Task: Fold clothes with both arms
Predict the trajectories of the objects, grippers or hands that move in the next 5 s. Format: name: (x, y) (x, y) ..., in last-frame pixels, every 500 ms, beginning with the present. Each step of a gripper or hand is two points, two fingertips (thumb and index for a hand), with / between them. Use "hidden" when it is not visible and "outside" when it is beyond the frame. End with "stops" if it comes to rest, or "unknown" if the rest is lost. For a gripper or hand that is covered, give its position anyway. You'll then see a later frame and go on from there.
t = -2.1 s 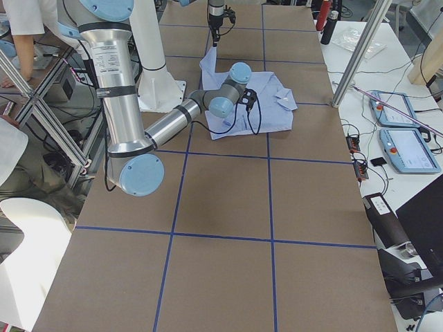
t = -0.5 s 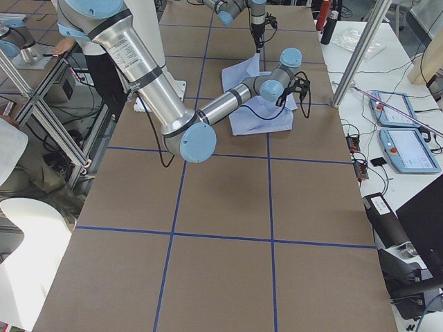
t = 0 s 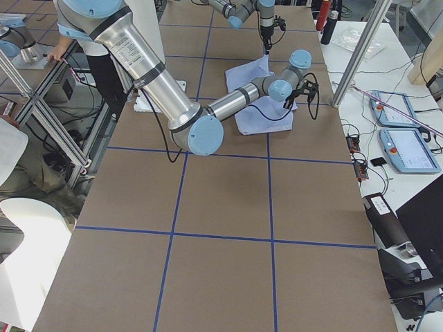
light blue shirt: (260, 98) (260, 100) (260, 102) (260, 103) (261, 103) (261, 103) (261, 103) (261, 103) (261, 103) (259, 104) (250, 110)
robot's left gripper: (267, 54)/(267, 54) (270, 58)/(270, 58) (271, 59)/(271, 61) (272, 53)/(275, 60) (271, 49)/(275, 56) (266, 41)/(269, 49) stops
robot's right gripper: (287, 108)/(287, 108) (287, 115)/(287, 115) (287, 120)/(287, 120) (288, 122)/(287, 124) (289, 113)/(284, 125) (264, 113)/(260, 127) (243, 121)/(239, 135) (239, 125)/(236, 138) (242, 127)/(239, 137) (240, 132)/(240, 134) (233, 131)/(233, 131)

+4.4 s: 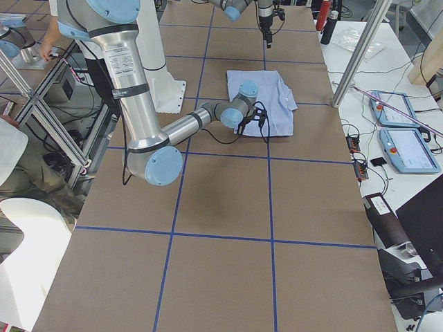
light blue shirt: (261, 103) (252, 108) (242, 114) (229, 118) (219, 120) stops
human hand on the left: (50, 57)/(45, 61) (53, 59)/(46, 61) (56, 61)/(47, 61) (61, 63)/(53, 63) (64, 64)/(57, 65) (61, 63)/(53, 64) (58, 62)/(48, 62) (55, 59)/(45, 59) stops
robot's left gripper: (264, 41)/(268, 48) (265, 40)/(268, 48) (264, 40)/(268, 47) (262, 41)/(266, 49) (255, 45)/(258, 52) (241, 57)/(245, 64) (229, 70)/(233, 76) (225, 77)/(228, 84) (224, 78)/(228, 85) stops
robot's right gripper: (241, 132)/(240, 135) (237, 131)/(237, 132) (212, 127)/(212, 127) (177, 116)/(177, 116) (174, 110)/(172, 114) (217, 84)/(211, 100) (233, 79)/(226, 96) (233, 78)/(227, 95) stops

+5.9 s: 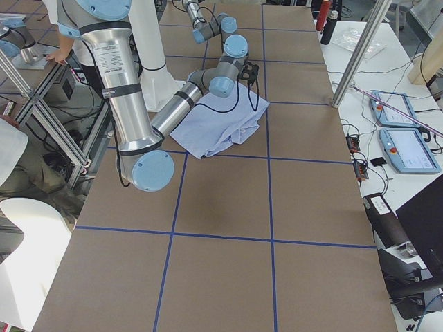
light blue shirt: (219, 118) (227, 113) (235, 108) (244, 107) (248, 106) (252, 105) stops
human hand on the left: (55, 59)/(46, 59) (57, 58)/(49, 60) (59, 57)/(51, 61) (59, 58)/(52, 63) outside outside outside outside (31, 80)/(20, 81) stops
robot's left gripper: (230, 79)/(230, 79) (246, 72)/(246, 72) (262, 73)/(262, 73) (279, 76)/(279, 76) (295, 74)/(296, 74) (298, 74)/(299, 74) (290, 68)/(295, 71) (272, 54)/(275, 58) (267, 51)/(270, 56) stops
robot's right gripper: (233, 75)/(227, 92) (236, 76)/(230, 93) (239, 75)/(233, 93) (242, 76)/(236, 93) (245, 75)/(239, 93) (247, 79)/(242, 96) (254, 94)/(252, 110) (252, 101)/(252, 115) (249, 107)/(248, 119) (249, 114)/(250, 125) (252, 118)/(254, 129)

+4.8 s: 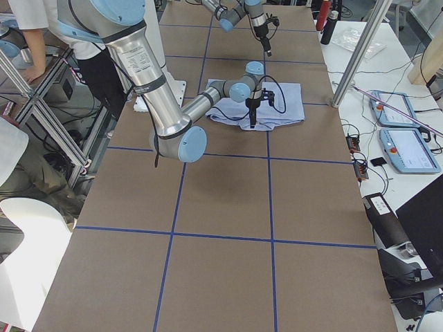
robot's left gripper: (266, 52)/(269, 56) (266, 51)/(269, 56) (261, 53)/(265, 56) (232, 66)/(238, 69) (211, 77)/(217, 81) (208, 78)/(214, 83) (206, 81)/(211, 85) (207, 83)/(210, 85) (210, 82)/(212, 83) stops
robot's right gripper: (251, 117)/(252, 128) (252, 118)/(254, 129) (248, 107)/(249, 119) (232, 94)/(230, 108) (227, 88)/(225, 102) (227, 87)/(225, 101) (226, 85)/(224, 99) (226, 84)/(224, 98) (227, 85)/(224, 99) (226, 87)/(224, 101) (224, 90)/(220, 104)

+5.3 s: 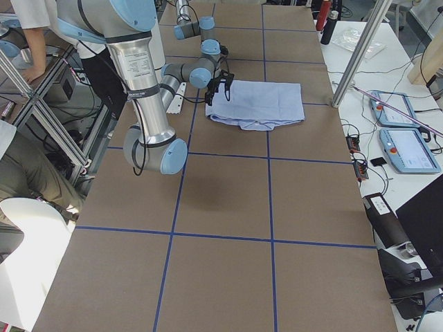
light blue shirt: (255, 104) (255, 104) (255, 104) (255, 104) (255, 104) (255, 104) (255, 104) (254, 104) (253, 103) (248, 102) (229, 102)
robot's left gripper: (212, 82)/(212, 82) (212, 82)/(212, 82) (213, 82)/(213, 82) (213, 82)/(213, 82) (213, 82)/(213, 82) (213, 81)/(213, 81) (213, 81)/(213, 81) (213, 81)/(213, 81) (213, 80)/(213, 80) (207, 71)/(207, 72) (192, 60)/(192, 60)
robot's right gripper: (216, 93)/(211, 105) (212, 101)/(205, 114) (213, 106)/(205, 117) (216, 107)/(207, 118) (217, 110)/(207, 120) (216, 111)/(207, 121) (214, 115)/(209, 119) (212, 117)/(212, 117) (212, 112)/(212, 112) (204, 105)/(204, 105) (185, 92)/(185, 92)

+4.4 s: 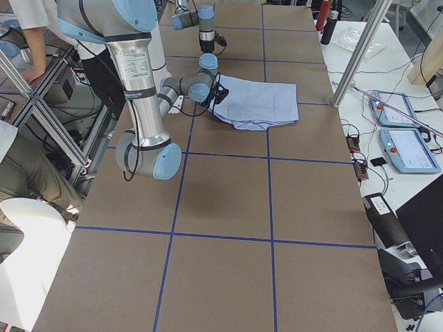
light blue shirt: (252, 102) (233, 102) (220, 99) (216, 97) (217, 97) (219, 98) (222, 99) (224, 100) stops
robot's left gripper: (208, 74)/(209, 74) (197, 64)/(197, 64) (182, 48)/(182, 49) (194, 44)/(194, 44) (210, 57)/(210, 57) (226, 63)/(226, 63) (234, 74)/(234, 74) (237, 76)/(237, 76) (241, 71)/(244, 73) (246, 61)/(253, 66) (247, 55)/(253, 60)
robot's right gripper: (207, 107)/(207, 107) (188, 96)/(188, 96) (184, 82)/(184, 82) (194, 82)/(194, 82) (210, 89)/(210, 89) (223, 101)/(223, 101) (231, 104)/(231, 104) (235, 108)/(234, 109) (243, 101)/(234, 108) (235, 86)/(226, 97) (222, 91)/(219, 103)

